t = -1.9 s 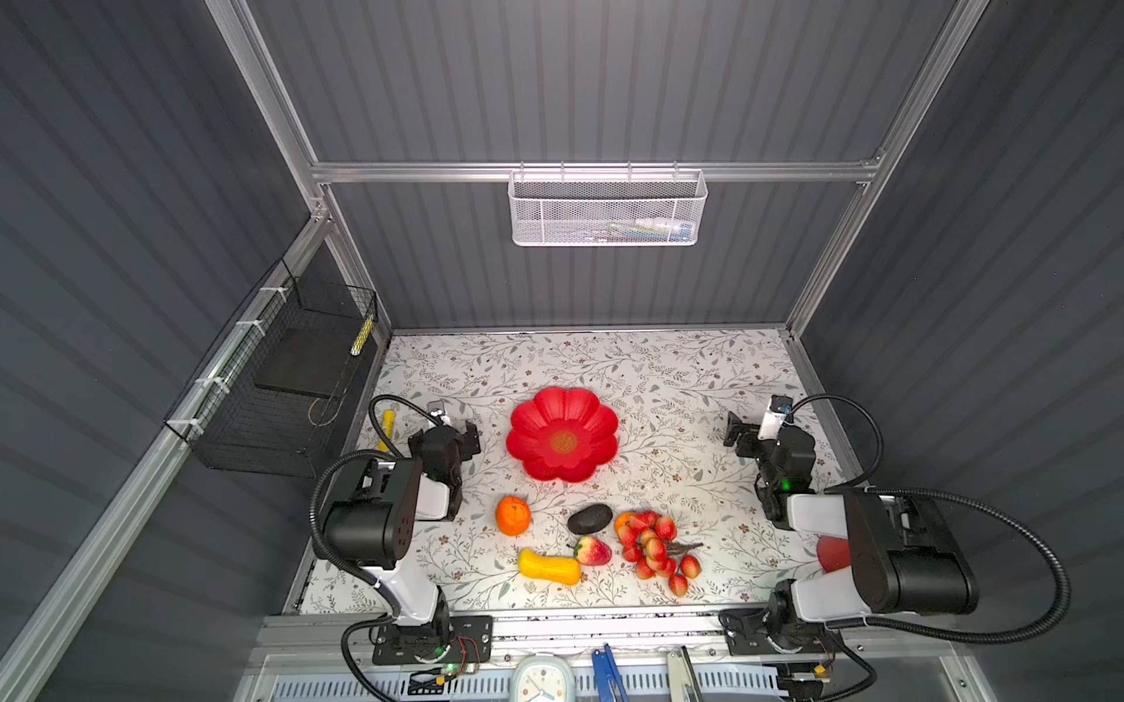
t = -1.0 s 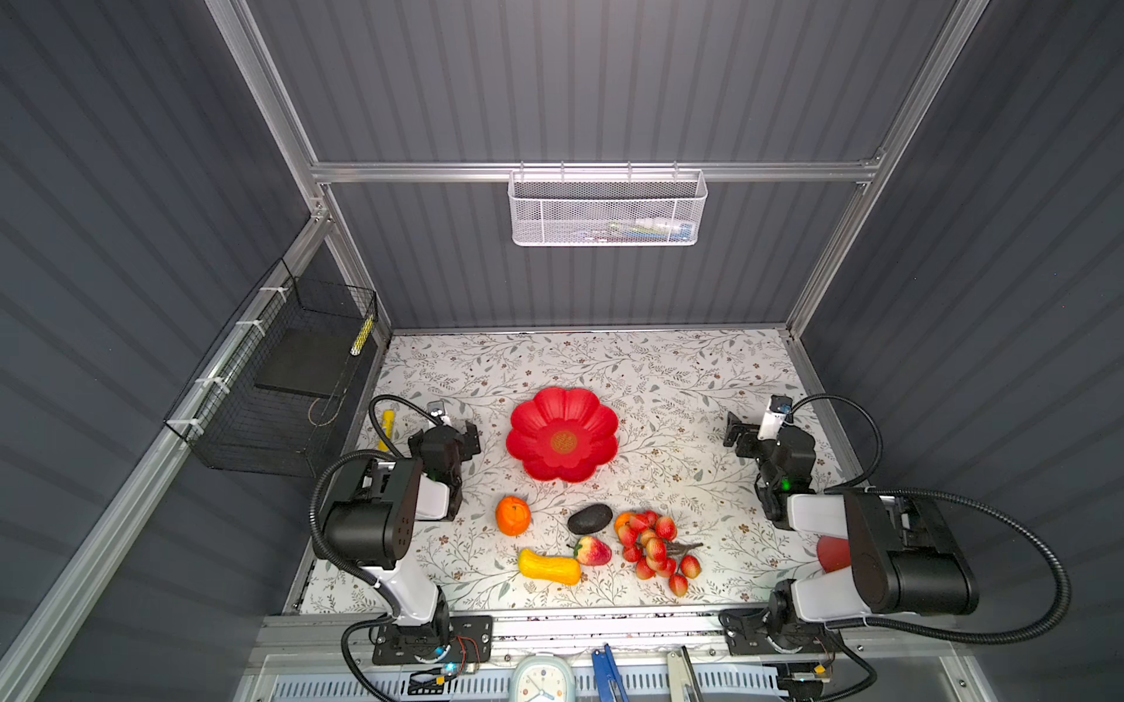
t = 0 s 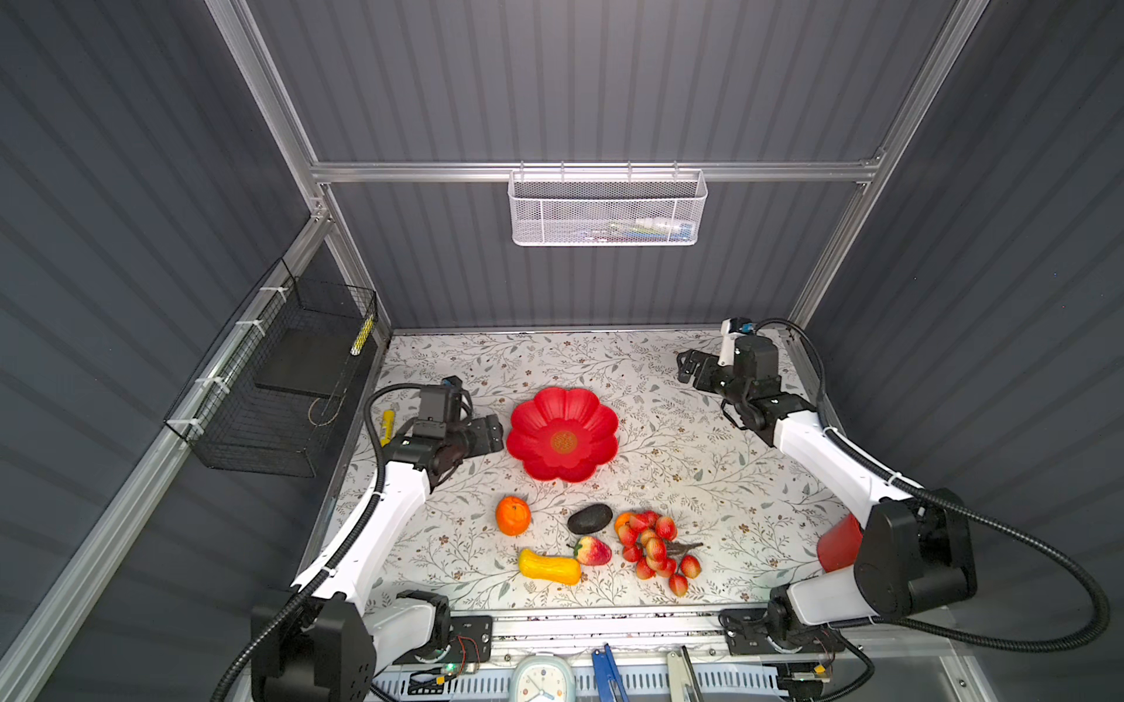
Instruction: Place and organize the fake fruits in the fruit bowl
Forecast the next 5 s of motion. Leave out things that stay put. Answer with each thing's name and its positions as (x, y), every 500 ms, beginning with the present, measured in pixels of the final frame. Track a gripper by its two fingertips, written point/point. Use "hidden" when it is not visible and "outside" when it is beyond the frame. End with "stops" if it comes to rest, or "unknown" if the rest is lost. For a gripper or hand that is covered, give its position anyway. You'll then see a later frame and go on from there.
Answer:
large orange: (513, 516) (513, 516) (513, 517) (522, 485) (562, 424) (575, 418) stops
robot's left gripper: (466, 439)/(503, 432) (494, 486)/(534, 482) (501, 511)/(533, 508) (510, 477)/(534, 476) (560, 403)/(581, 405) (571, 411)/(591, 414) (566, 397)/(598, 401) (513, 360)/(557, 361) (449, 371)/(497, 366) (440, 381)/(489, 376) (436, 383)/(485, 379)
robot's right gripper: (678, 357)/(715, 365) (659, 370)/(695, 376) (659, 370)/(695, 376) (658, 373)/(694, 379) (660, 370)/(696, 375) (664, 376)/(702, 380) (660, 382)/(697, 385) (602, 481)/(624, 459) (583, 542)/(595, 515) (589, 568)/(600, 541) (586, 561)/(594, 544)

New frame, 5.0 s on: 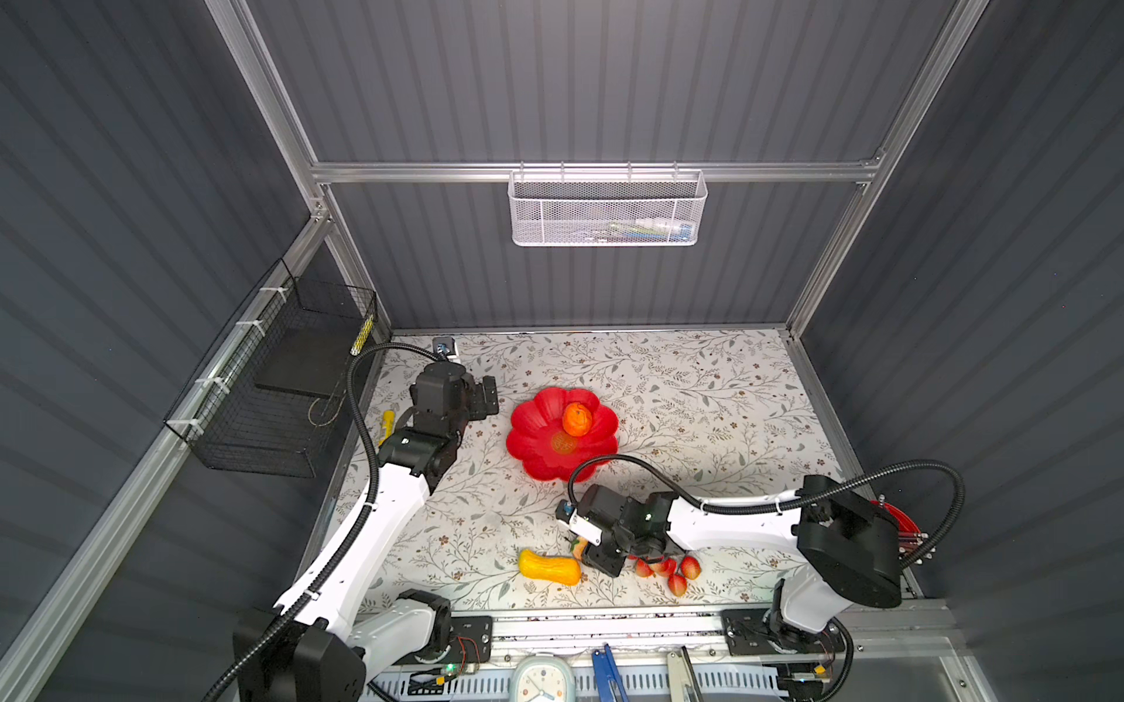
red and yellow strawberry: (588, 551) (566, 476) (549, 438) hidden (543, 439) stops
long yellow squash: (550, 567) (550, 567) (550, 567) (550, 567) (550, 567) (550, 567) hidden hidden hidden (551, 567) (531, 481)
robot's left gripper: (436, 383)/(485, 379) (425, 398)/(475, 391) (417, 438)/(467, 424) (427, 461)/(475, 446) (459, 456)/(501, 453) (527, 476)/(562, 491) (527, 556)/(573, 559) (523, 579)/(567, 567) (534, 574)/(573, 558) (543, 559)/(565, 550) (532, 484)/(547, 480)
robot's right gripper: (586, 562)/(594, 544) (570, 506)/(579, 490) (536, 440)/(549, 430) (537, 448)/(552, 439) (543, 405)/(576, 389) (619, 416)/(658, 404) (641, 418)/(679, 409) stops

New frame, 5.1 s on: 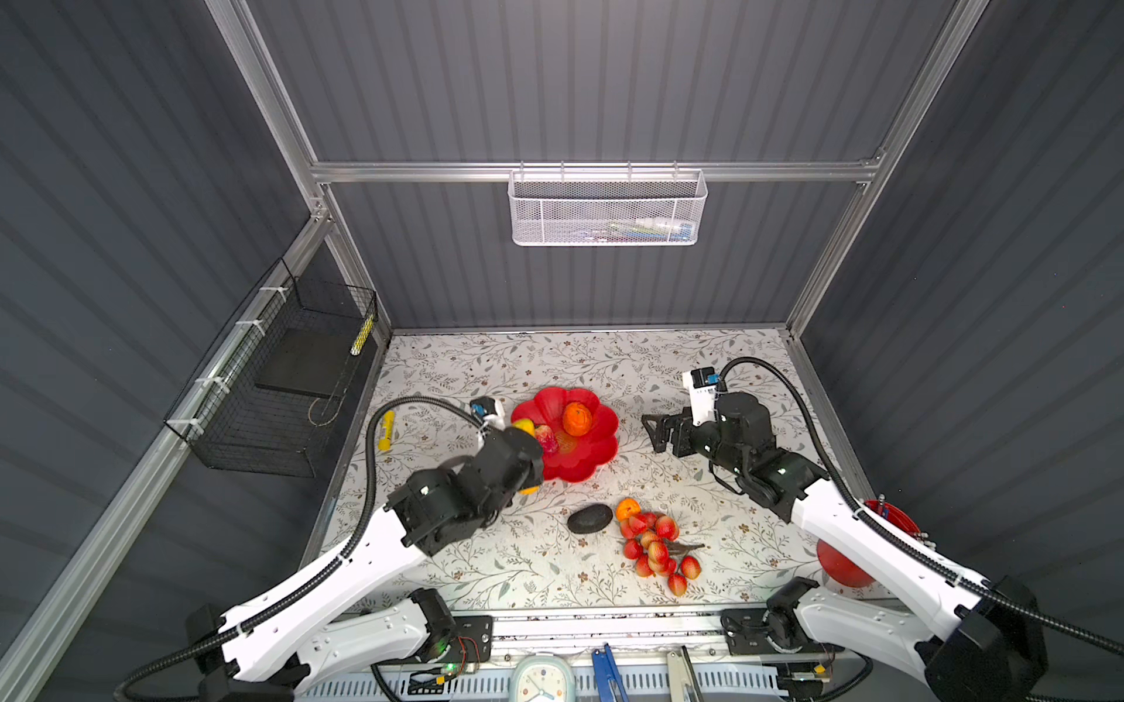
long yellow squash: (525, 458) (530, 428) (555, 414) (553, 416) (557, 435) stops
dark avocado: (590, 519) (590, 519) (590, 519) (590, 519) (590, 519) (590, 519) (590, 519) (591, 515) (592, 483) (570, 463) (561, 460)
robot's left gripper: (516, 450)/(531, 446) (526, 423)/(540, 422) (554, 408)/(567, 407) (547, 412)/(572, 406) (514, 372)/(555, 362) (454, 412)/(501, 397) (427, 433)/(476, 414) (409, 450)/(458, 428) (404, 456)/(453, 433) stops
robot's right gripper: (643, 418)/(680, 410) (645, 417)/(682, 410) (648, 417)/(685, 411) (649, 421)/(686, 415) (616, 463)/(649, 440) (591, 541)/(607, 497) (580, 540)/(591, 498) (580, 524)/(584, 508) (569, 471)/(576, 454) (552, 465)/(557, 448) (548, 458)/(563, 425)

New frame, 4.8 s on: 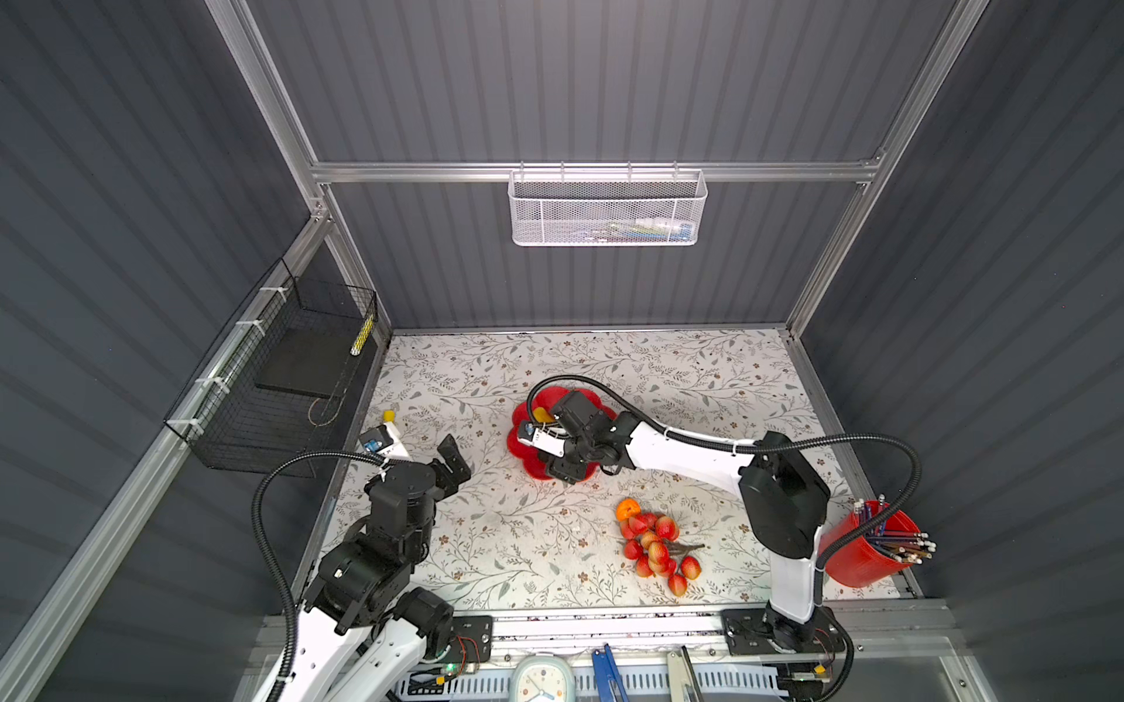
small yellow-orange fruit: (627, 511) hidden hidden (615, 512) (608, 481) (595, 454) (588, 448) stops
bunch of red lychees: (659, 549) (659, 549) (659, 549) (659, 549) (659, 549) (659, 549) (659, 549) (659, 549) (659, 549) (653, 545) (647, 525)
robot's left gripper: (402, 462)/(451, 439) (406, 460)/(455, 437) (411, 457)/(459, 436) (409, 458)/(458, 437) (409, 459)/(458, 438) (409, 459)/(458, 438) (408, 458)/(458, 437) (439, 433)/(489, 420) (462, 422)/(509, 413) stops
robot's right gripper: (546, 471)/(554, 441) (589, 470)/(620, 444) (609, 516)/(647, 498) (607, 518)/(626, 510) (602, 493)/(616, 487) (582, 451)/(595, 444) (577, 452)/(600, 441) (619, 425)/(652, 419) (657, 511)/(692, 511) (645, 530)/(666, 531) (638, 515)/(652, 516)

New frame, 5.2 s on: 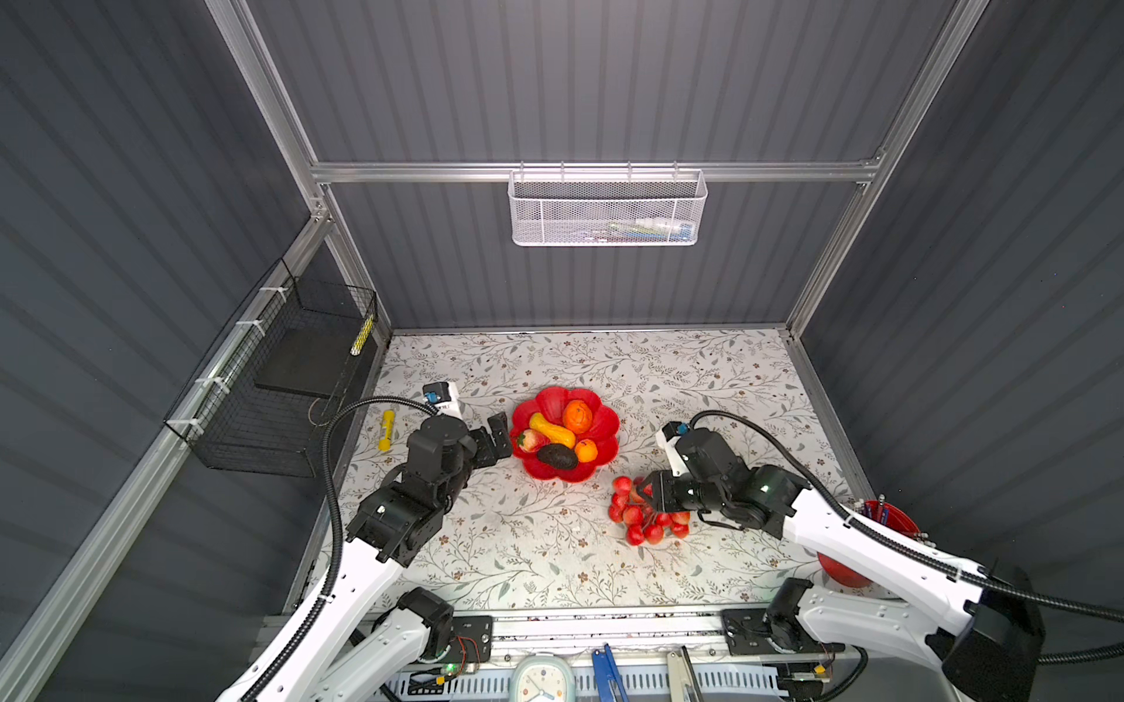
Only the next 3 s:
bunch of red lychees: (646, 511) (623, 453) (573, 430) stops
robot's left gripper: (455, 426)/(503, 416) (451, 428)/(499, 418) (466, 429)/(513, 425) (477, 427)/(524, 428) (460, 425)/(508, 425) (421, 448)/(464, 443) (432, 434)/(473, 430)
robot's right gripper: (638, 489)/(652, 489) (617, 428)/(631, 424) (564, 409)/(577, 405) (561, 400)/(595, 394) (658, 400)/(699, 395) (742, 435)/(787, 444) (731, 418)/(774, 422)

